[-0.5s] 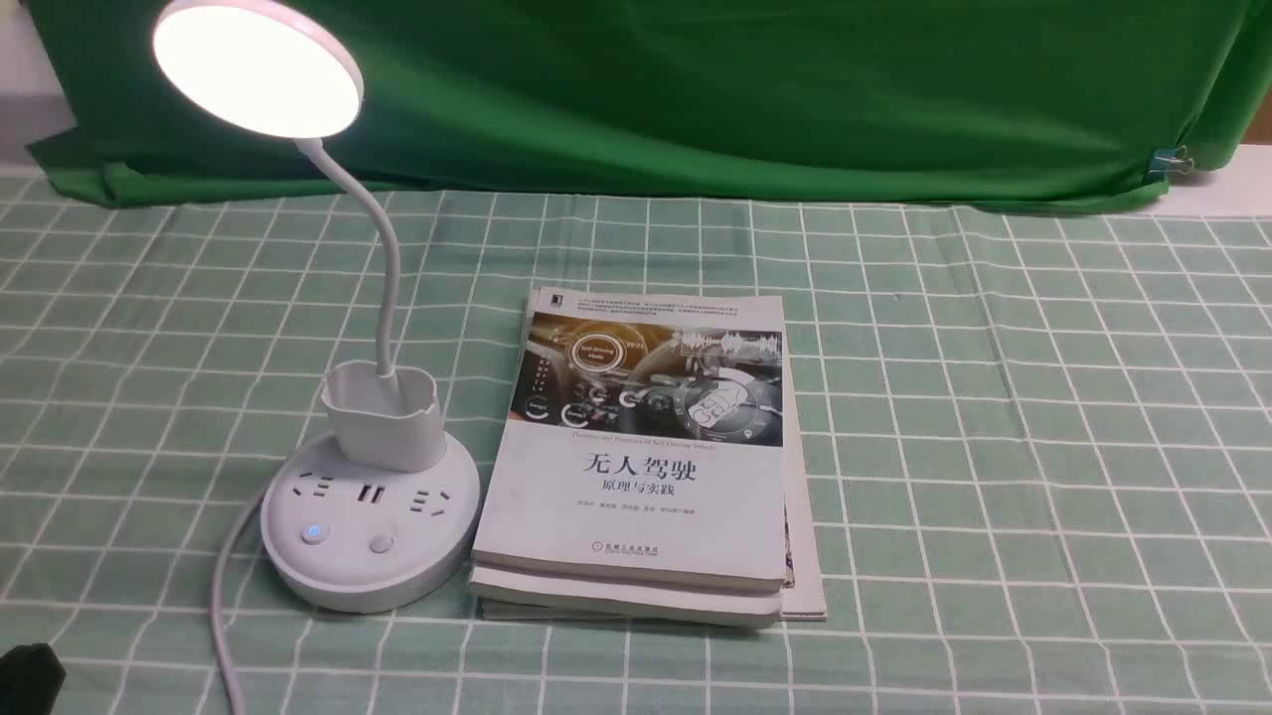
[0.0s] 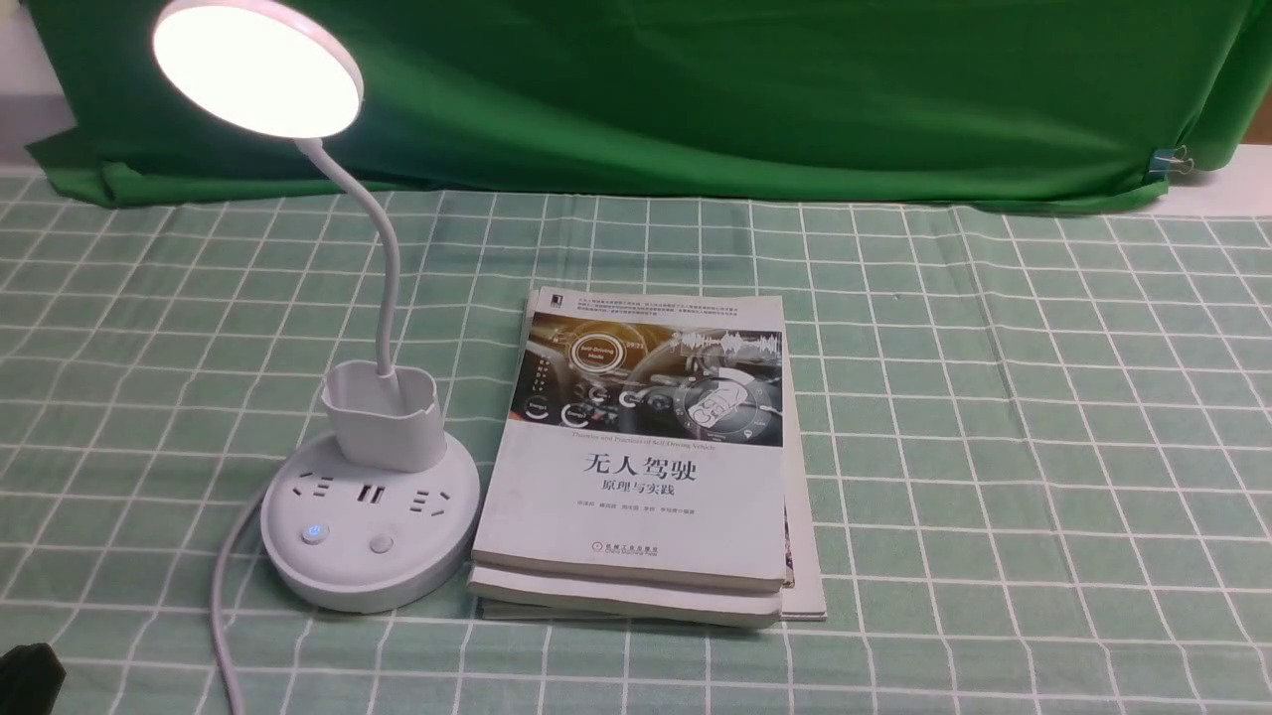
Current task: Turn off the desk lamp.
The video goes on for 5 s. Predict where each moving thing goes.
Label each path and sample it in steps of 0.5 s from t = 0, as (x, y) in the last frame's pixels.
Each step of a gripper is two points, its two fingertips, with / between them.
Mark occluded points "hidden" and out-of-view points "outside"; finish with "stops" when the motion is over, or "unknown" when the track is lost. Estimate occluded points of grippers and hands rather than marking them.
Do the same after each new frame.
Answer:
robot's left gripper: (22, 672)/(23, 672) (20, 610)/(20, 610) (36, 580)/(37, 579) (174, 632)/(176, 633) (336, 582)/(337, 582) (380, 533)/(381, 533) (380, 522)/(381, 522) (386, 547)/(387, 547) (383, 532)/(384, 533) stops

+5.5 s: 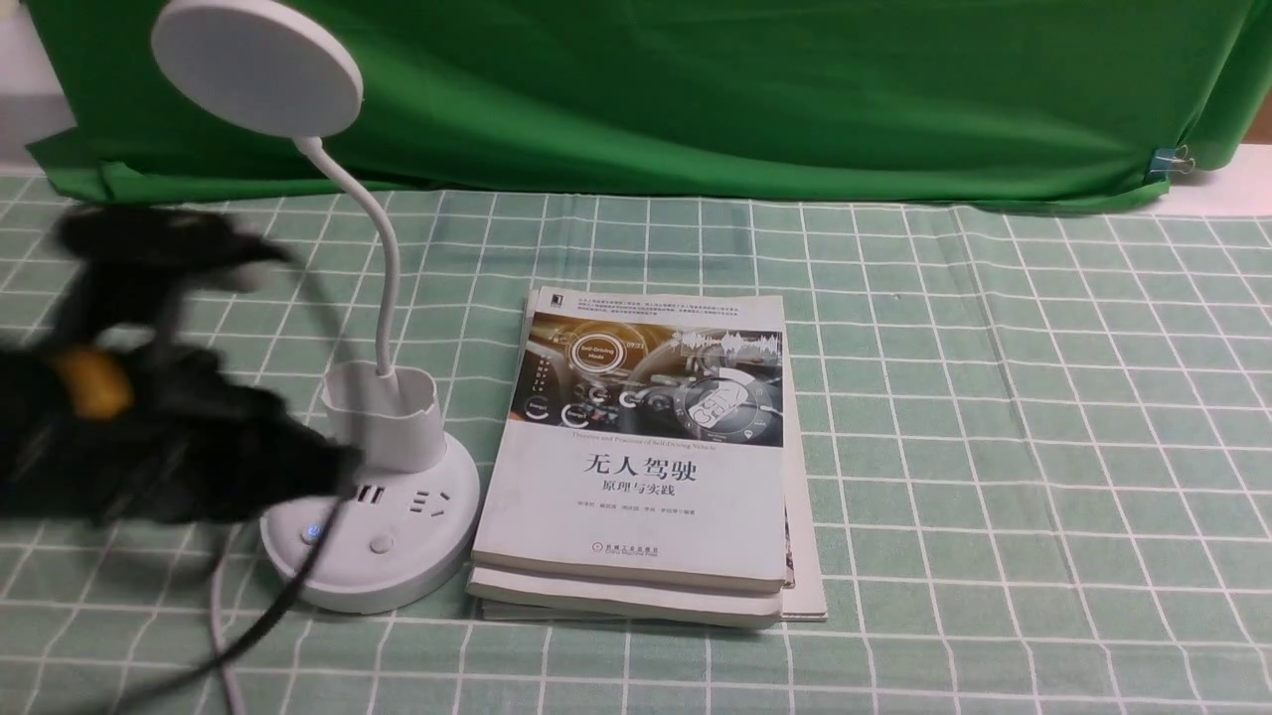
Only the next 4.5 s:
robot's left gripper: (312, 456)/(313, 457) (141, 513)/(145, 514) (143, 533)/(148, 535) (19, 603)/(20, 603) (18, 672)/(19, 672) stops

